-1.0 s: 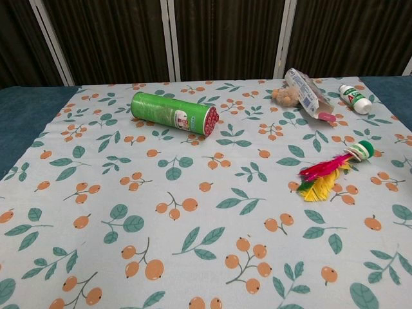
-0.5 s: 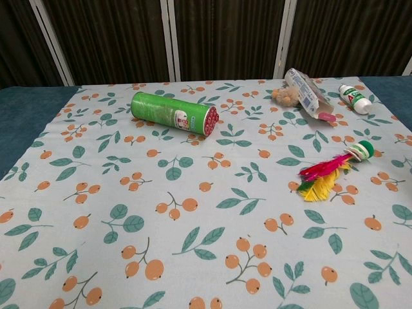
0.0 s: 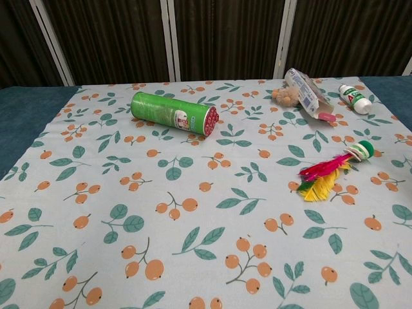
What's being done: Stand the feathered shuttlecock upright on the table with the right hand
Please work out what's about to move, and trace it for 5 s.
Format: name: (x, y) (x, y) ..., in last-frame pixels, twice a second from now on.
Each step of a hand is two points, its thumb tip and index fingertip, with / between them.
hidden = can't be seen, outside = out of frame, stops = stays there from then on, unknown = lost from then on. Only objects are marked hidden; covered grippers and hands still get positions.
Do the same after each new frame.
colorful feathered shuttlecock: (332, 171) (332, 171) (332, 171) (332, 171) (332, 171) (332, 171) (332, 171) (332, 171) (333, 169) (326, 148) (315, 113)
right robot hand: outside (399, 151)/(369, 108) (358, 180)/(339, 153) (335, 187)/(323, 168) (326, 182)/(319, 166) (322, 180)/(319, 168) (320, 178)/(320, 170) (318, 174)/(318, 170) (316, 172)/(316, 168) (313, 136)/(314, 132) (339, 85)/(340, 80)

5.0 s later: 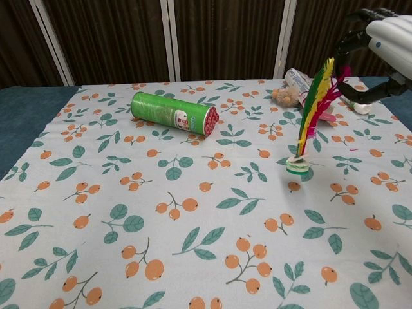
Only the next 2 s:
colorful feathered shuttlecock: (315, 113) (333, 111) (338, 112) (346, 119) (343, 119)
right robot hand: (339, 85)/(340, 80) (347, 83)/(347, 78) (356, 87)/(354, 83) (360, 95)/(359, 88) (362, 95)/(353, 80)

